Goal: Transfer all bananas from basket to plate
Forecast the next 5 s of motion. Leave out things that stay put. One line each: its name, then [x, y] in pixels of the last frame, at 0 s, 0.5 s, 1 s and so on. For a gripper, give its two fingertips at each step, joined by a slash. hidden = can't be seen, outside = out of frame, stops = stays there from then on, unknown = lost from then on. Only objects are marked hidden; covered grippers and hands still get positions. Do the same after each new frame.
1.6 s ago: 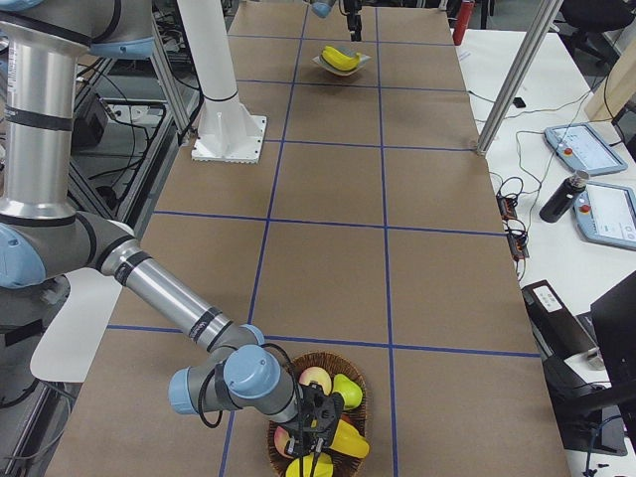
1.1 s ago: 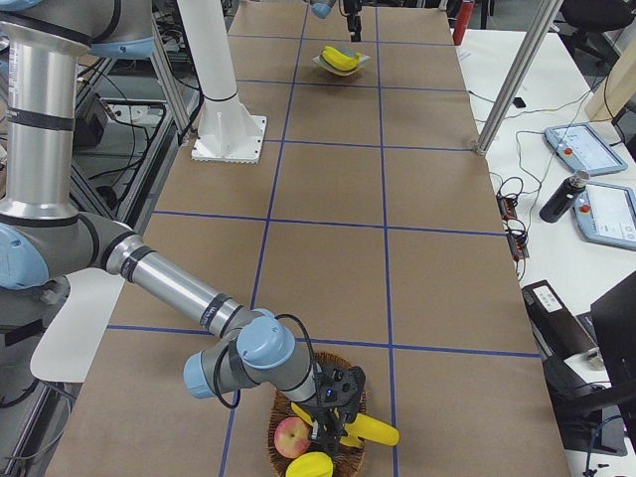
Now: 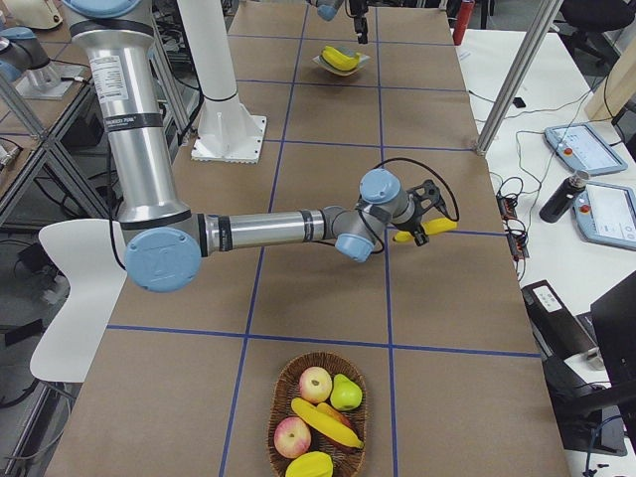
yellow banana: [425, 230] [409, 173] [394, 120] [394, 102] [395, 84] [395, 67] [390, 64] [386, 62] [382, 60] [381, 60] [373, 59]
robot's left gripper: [365, 45]/[361, 44] [372, 48]/[370, 45] [376, 49]/[378, 42] [379, 57]/[387, 47] [390, 62]/[403, 51] [393, 64]/[407, 52] [391, 66]/[405, 54] [390, 69]/[400, 60] [392, 68]/[398, 63] [392, 69]/[397, 64] [383, 69]/[388, 65]
robot's right gripper: [420, 229]/[426, 241] [403, 161]/[407, 172] [386, 115]/[389, 125] [383, 84]/[386, 93] [390, 75]/[392, 84] [389, 69]/[391, 78] [384, 64]/[387, 73] [382, 63]/[385, 72] [377, 57]/[382, 72] [370, 58]/[377, 78] [377, 80]/[384, 99]

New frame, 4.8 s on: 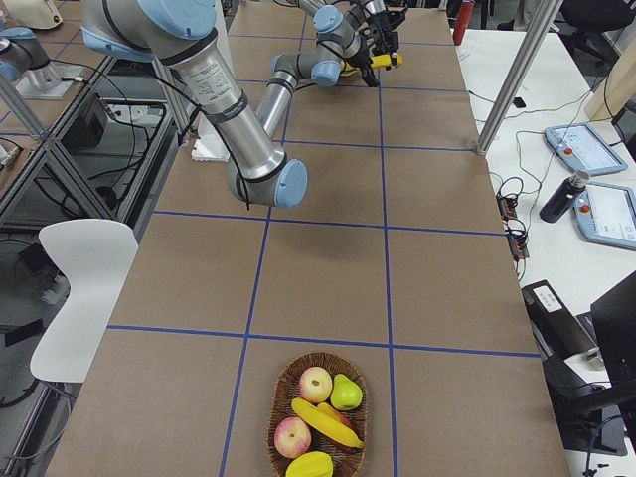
yellow banana: [380, 61] [365, 57] [351, 54] [336, 51] [337, 54] [338, 58] [340, 60] stops
robot's left gripper: [388, 70]/[394, 65] [370, 65]/[374, 62] [350, 58]/[351, 58] [340, 57]/[339, 58] [340, 58]/[338, 59] [341, 58]/[338, 60] [344, 51]/[341, 53] [352, 46]/[349, 47] [356, 50]/[354, 51] stops
robot's right gripper: [371, 66]/[378, 86] [387, 100]/[394, 119] [399, 128]/[409, 145] [401, 131]/[412, 148] [402, 131]/[412, 149] [402, 132]/[412, 149] [404, 138]/[415, 155] [403, 183]/[418, 204] [384, 256]/[391, 287] [357, 340]/[349, 379] [340, 388]/[326, 428]

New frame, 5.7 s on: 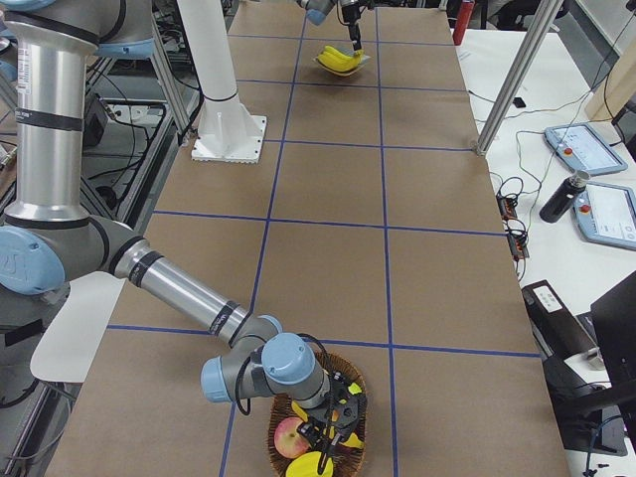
yellow banana: [326, 423] [326, 423] [327, 423] [334, 417] [352, 396] [382, 357] [390, 280] [393, 193] [396, 111] [387, 94] [378, 76]
robot's left gripper: [359, 50]/[356, 51] [359, 50]/[356, 51] [359, 50]/[356, 51] [359, 50]/[356, 51] [359, 51]/[356, 52] [359, 51]/[356, 52] [361, 51]/[358, 52] [369, 52]/[367, 50] [376, 51]/[373, 46] [367, 57]/[363, 49] [357, 63]/[351, 55]
robot's right gripper: [346, 400]/[325, 436] [344, 407]/[324, 442] [341, 413]/[326, 441] [343, 416]/[335, 432] [357, 406]/[351, 424] [391, 358]/[387, 376] [427, 259]/[424, 273] [419, 155]/[416, 166] [399, 104]/[396, 115] [384, 77]/[380, 87] [373, 66]/[370, 76]

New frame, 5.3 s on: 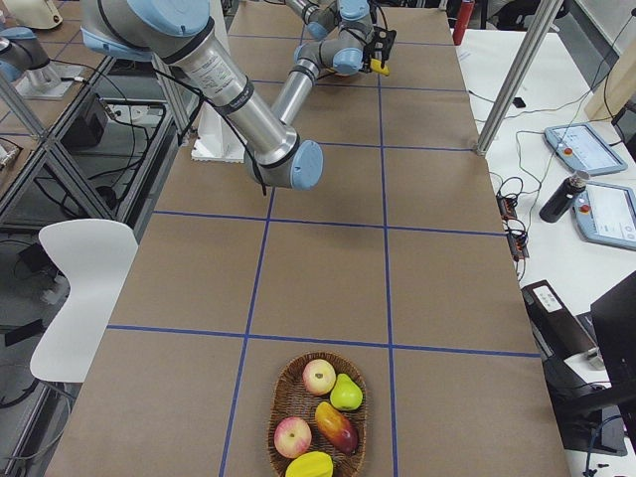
yellow banana: [372, 65] [371, 62] [362, 59] [349, 55] [344, 52] [343, 53] [342, 55] [343, 54] [344, 53] stops
robot's left gripper: [353, 67]/[348, 58] [350, 68]/[347, 64] [349, 69]/[347, 65] [345, 64]/[342, 62] [337, 57]/[331, 57] [332, 59]/[325, 60] [328, 62]/[322, 63] [330, 63]/[321, 65] [335, 58]/[320, 61] [334, 57]/[321, 58] [352, 44]/[343, 46]
robot's right gripper: [373, 62]/[369, 72] [372, 60]/[369, 70] [380, 55]/[375, 74] [403, 95]/[398, 118] [417, 133]/[415, 155] [422, 144]/[421, 165] [424, 148]/[423, 169] [424, 147]/[423, 169] [424, 146]/[423, 167] [424, 146]/[423, 167] [422, 154]/[422, 175]

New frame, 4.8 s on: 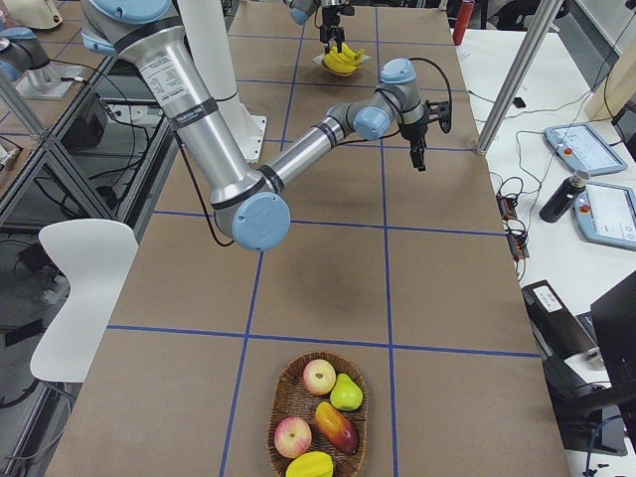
robot's left gripper: [340, 53]/[328, 54] [368, 29]/[361, 33] [376, 3]/[368, 12] outside/[358, 1] outside outside outside stops
robot's right gripper: [423, 149]/[422, 170] [422, 165]/[423, 186] [420, 200]/[427, 223] [408, 229]/[415, 258] [384, 262]/[391, 292] [380, 270]/[385, 300] [376, 276]/[381, 306] [361, 297]/[362, 330] [355, 302]/[358, 336] [350, 295]/[357, 329] [347, 300]/[353, 334]

